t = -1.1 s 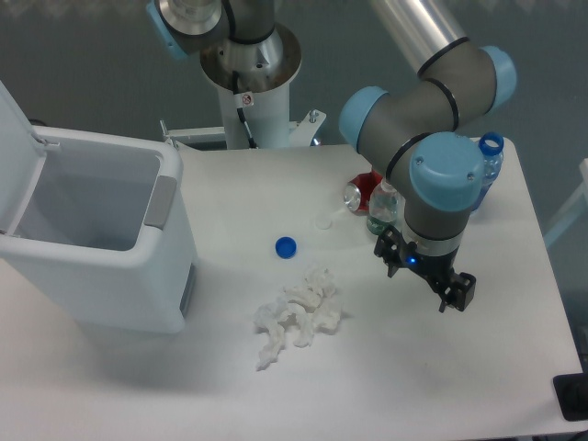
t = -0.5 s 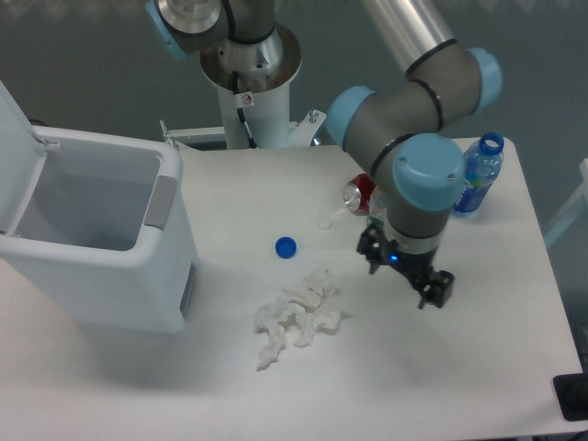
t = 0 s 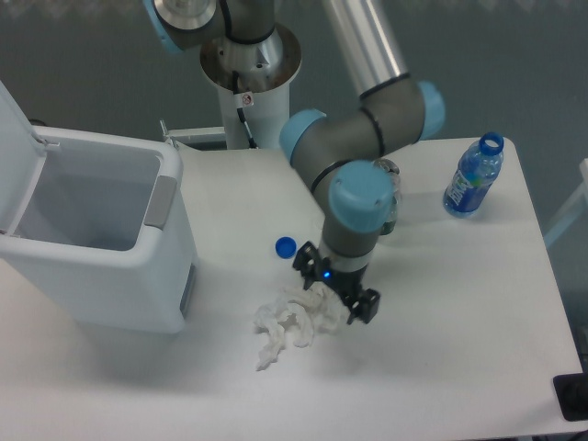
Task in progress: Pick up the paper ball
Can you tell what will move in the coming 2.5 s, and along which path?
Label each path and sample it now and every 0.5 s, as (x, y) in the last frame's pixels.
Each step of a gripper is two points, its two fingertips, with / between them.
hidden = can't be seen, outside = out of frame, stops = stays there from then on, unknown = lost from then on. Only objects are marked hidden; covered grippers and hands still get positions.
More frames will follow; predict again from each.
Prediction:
small white paper ball: (328, 317) (328, 317) (329, 317) (333, 320) (344, 327) (377, 329)
gripper: (349, 317)/(308, 286) (343, 326)/(306, 293) (362, 327)/(329, 294) (347, 318)/(334, 305) (345, 314)/(345, 314) (398, 310)/(398, 310)

